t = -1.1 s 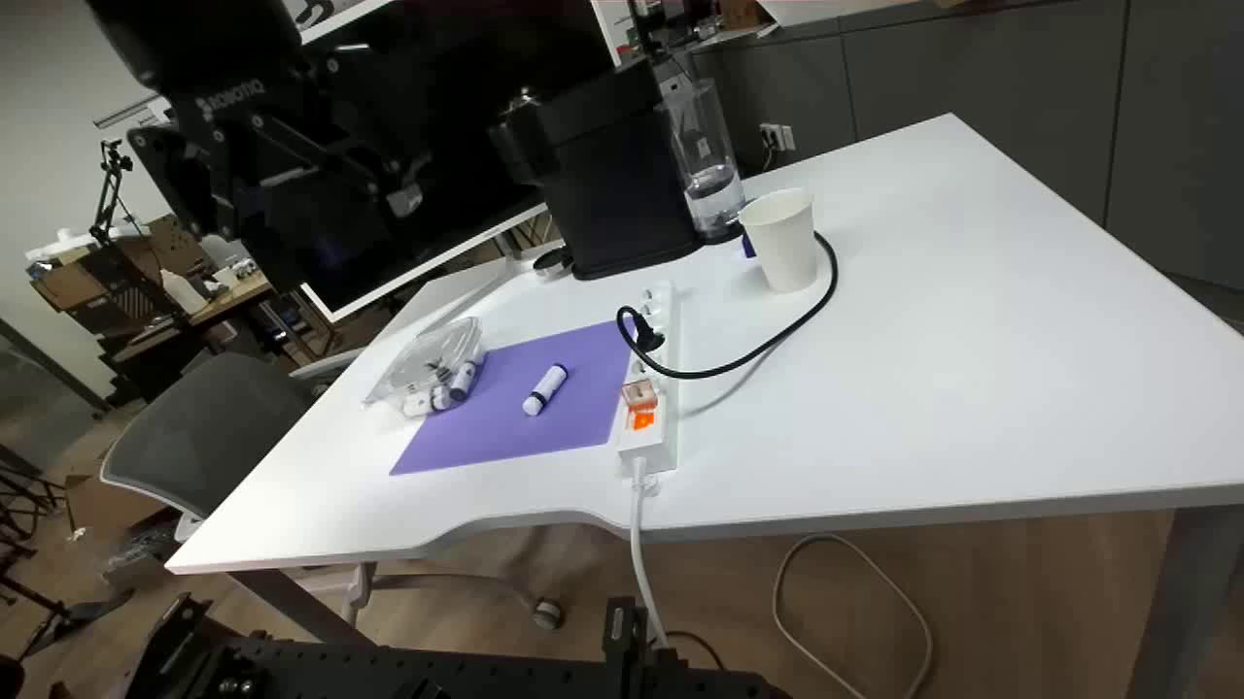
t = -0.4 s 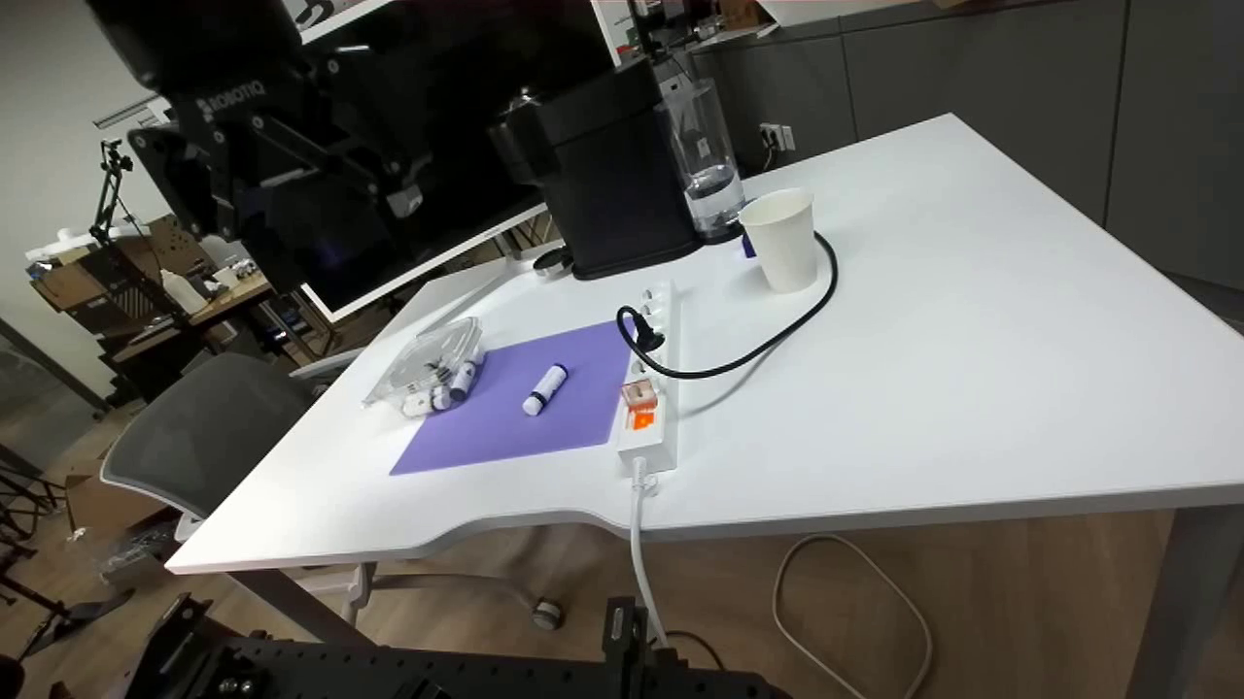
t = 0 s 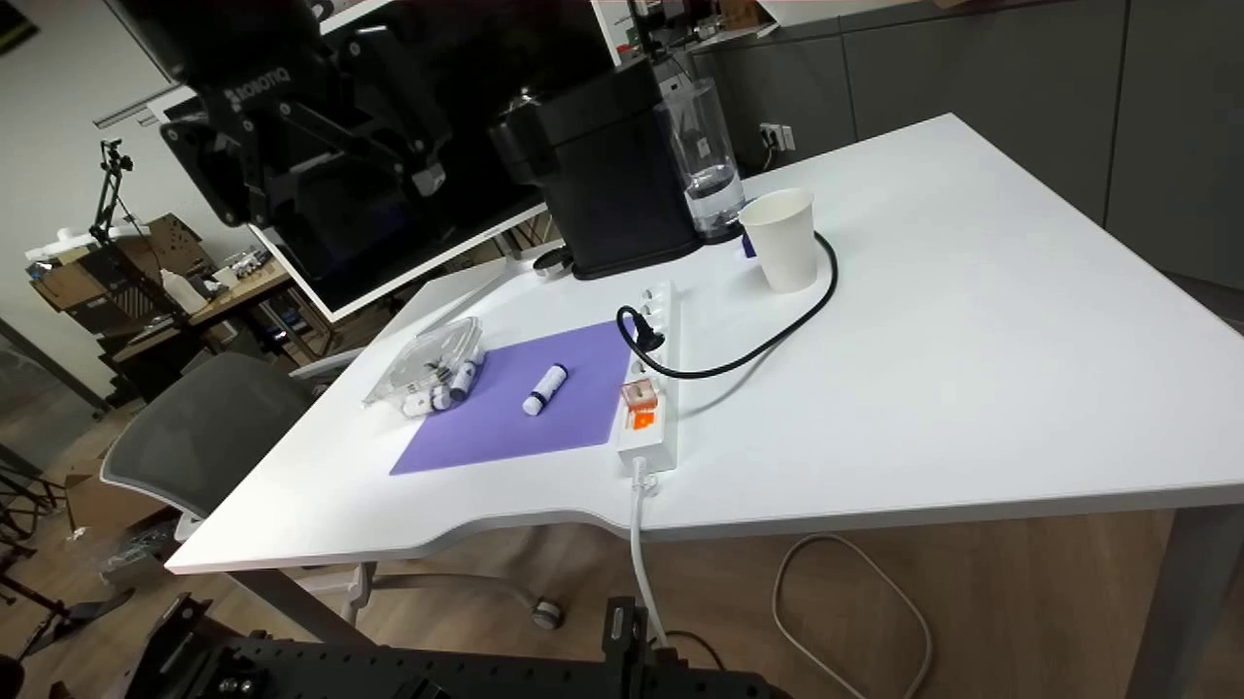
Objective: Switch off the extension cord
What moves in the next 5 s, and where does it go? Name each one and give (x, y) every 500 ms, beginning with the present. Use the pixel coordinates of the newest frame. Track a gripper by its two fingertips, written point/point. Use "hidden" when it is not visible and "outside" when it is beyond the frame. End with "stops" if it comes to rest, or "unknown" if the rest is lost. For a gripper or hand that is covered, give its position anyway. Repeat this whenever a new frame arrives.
gripper: (443, 231)/(334, 269) (530, 213)/(430, 256) (604, 226)/(512, 273) (623, 307)/(579, 327) (609, 354)/(608, 354) (606, 373)/(605, 374) (609, 378)/(608, 379) (627, 395)/(626, 395) (639, 404)/(638, 404) stops

